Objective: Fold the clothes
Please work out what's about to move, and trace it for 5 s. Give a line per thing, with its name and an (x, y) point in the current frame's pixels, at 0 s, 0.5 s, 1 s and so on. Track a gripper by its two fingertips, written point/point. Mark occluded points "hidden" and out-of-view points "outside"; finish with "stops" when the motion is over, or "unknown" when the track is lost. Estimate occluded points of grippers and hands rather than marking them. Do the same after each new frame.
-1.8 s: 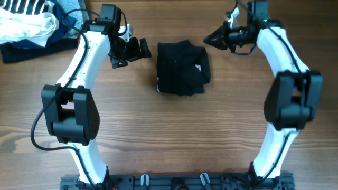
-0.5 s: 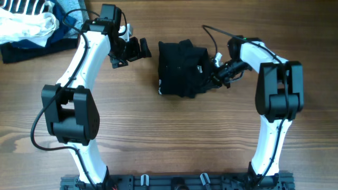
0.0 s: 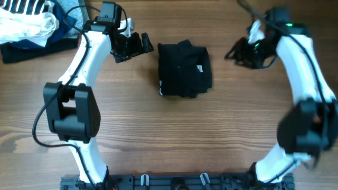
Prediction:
black folded shirt: (184, 69) (184, 69) (184, 69) (190, 69) (192, 64) (171, 43) (134, 26) (109, 17) (85, 8) (61, 3) (50, 4)
robot's left gripper: (132, 57)/(153, 50) (147, 69)/(164, 60) (158, 71)/(172, 62) (169, 68)/(181, 60) (180, 64)/(181, 63) (151, 40)/(152, 39) (121, 27)/(123, 26) outside outside outside outside
robot's right gripper: (227, 54)/(238, 60) (238, 38)/(262, 48) (238, 37)/(262, 47) (238, 37)/(261, 48) (238, 38)/(262, 48) (238, 40)/(261, 51) (237, 45)/(261, 57) (237, 47)/(261, 58) stops

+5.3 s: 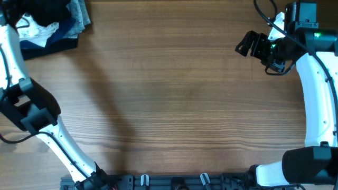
black folded shirt: (45, 5) (36, 11) (33, 13) (32, 14) (35, 14) (37, 15) (39, 15) (41, 16) (37, 16) stops
robot's left gripper: outside outside/(5, 8) outside/(3, 5) outside (15, 3)/(15, 3) outside outside (30, 1)/outside outside outside outside

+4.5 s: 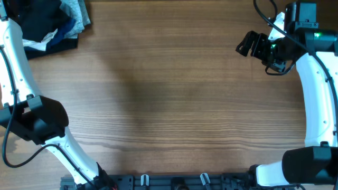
robot's left gripper: outside outside outside outside outside outside outside outside (26, 37)/(54, 18) (48, 105)/(92, 99) (59, 153)/(110, 151)
robot's right gripper: (238, 49)/(262, 60) (238, 50)/(263, 61) (239, 52)/(264, 62) (239, 52)/(264, 63) (239, 52)/(264, 63) (239, 53)/(264, 63) (239, 53)/(264, 64) (239, 50)/(264, 61) (259, 42)/(289, 50) (263, 63)/(292, 69) (259, 53)/(286, 66)

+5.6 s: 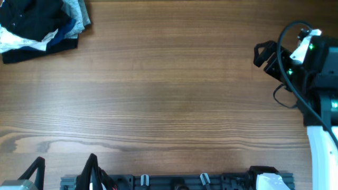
robot's left gripper: (58, 153)/(109, 150) (58, 153)/(109, 150) (58, 153)/(109, 150) (58, 153)/(108, 150) (57, 153)/(108, 150) (57, 153)/(108, 150) (57, 153)/(108, 150) (58, 154)/(109, 151) (54, 116)/(94, 109) (83, 93)/(107, 91) (81, 104)/(102, 96)
robot's right gripper: (257, 47)/(281, 62) (257, 53)/(282, 66) (273, 71)/(303, 81) (260, 85)/(286, 89) (255, 91)/(278, 94) (249, 95)/(274, 98) stops

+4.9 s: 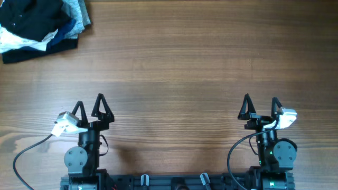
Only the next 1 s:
robot's left gripper: (80, 102)/(101, 95) (83, 103)/(109, 99) (83, 103)/(109, 99)

